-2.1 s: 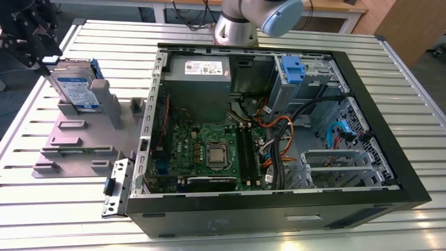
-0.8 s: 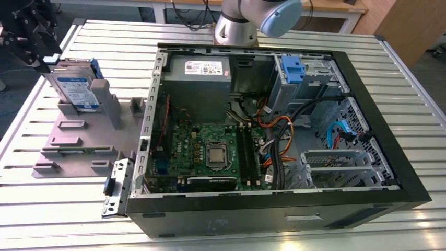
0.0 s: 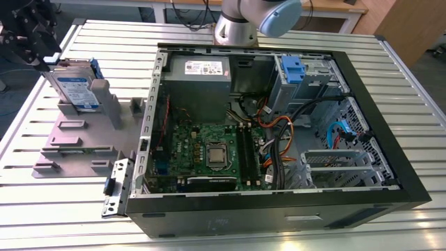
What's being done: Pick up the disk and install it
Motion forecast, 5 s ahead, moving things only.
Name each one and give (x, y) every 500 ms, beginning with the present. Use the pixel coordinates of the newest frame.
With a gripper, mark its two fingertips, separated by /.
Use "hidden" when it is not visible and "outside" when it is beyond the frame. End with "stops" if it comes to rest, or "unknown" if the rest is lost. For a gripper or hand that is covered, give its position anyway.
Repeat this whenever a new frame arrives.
gripper: (58, 61)/(47, 78) (59, 60)/(48, 77) (59, 60)/(48, 77) (59, 60)/(49, 77) (60, 62)/(50, 79) (61, 63)/(51, 80) (61, 64)/(52, 81) (61, 65)/(52, 82) (62, 67)/(53, 84) stops

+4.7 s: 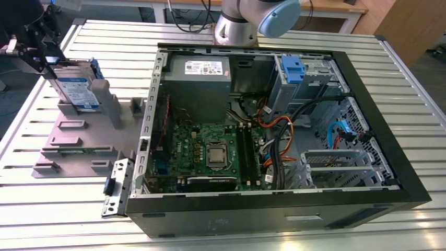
gripper: (63, 68)/(54, 85) (63, 70)/(55, 87) (64, 71)/(56, 88) (65, 72)/(56, 89) (65, 73)/(57, 90) (66, 75)/(58, 91) stops

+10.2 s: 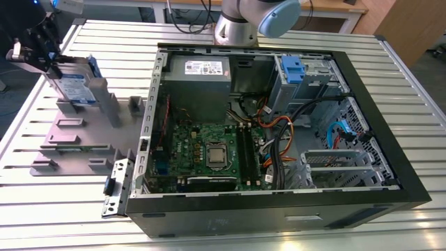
hard disk in blue caddy: (76, 81) (75, 79) (74, 78) (74, 76) (73, 75) (72, 73) stops
gripper: (63, 75)/(58, 85) (62, 73)/(57, 83) (60, 71)/(56, 80) (59, 69)/(54, 78) (58, 67)/(53, 77) (58, 66)/(53, 76) (57, 66)/(52, 75) (57, 65)/(52, 75) stops

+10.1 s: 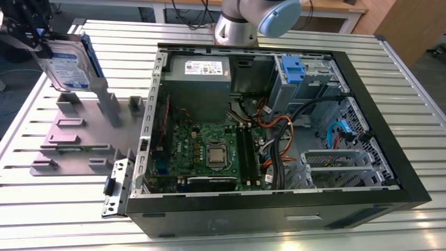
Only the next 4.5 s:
hard disk in blue caddy: (71, 63) (70, 62) (69, 60) (69, 59) (68, 57) stops
gripper: (54, 55)/(49, 64) (53, 53)/(48, 63) (53, 52)/(47, 62) (52, 50)/(46, 60) (51, 49)/(45, 59) (51, 48)/(45, 58) stops

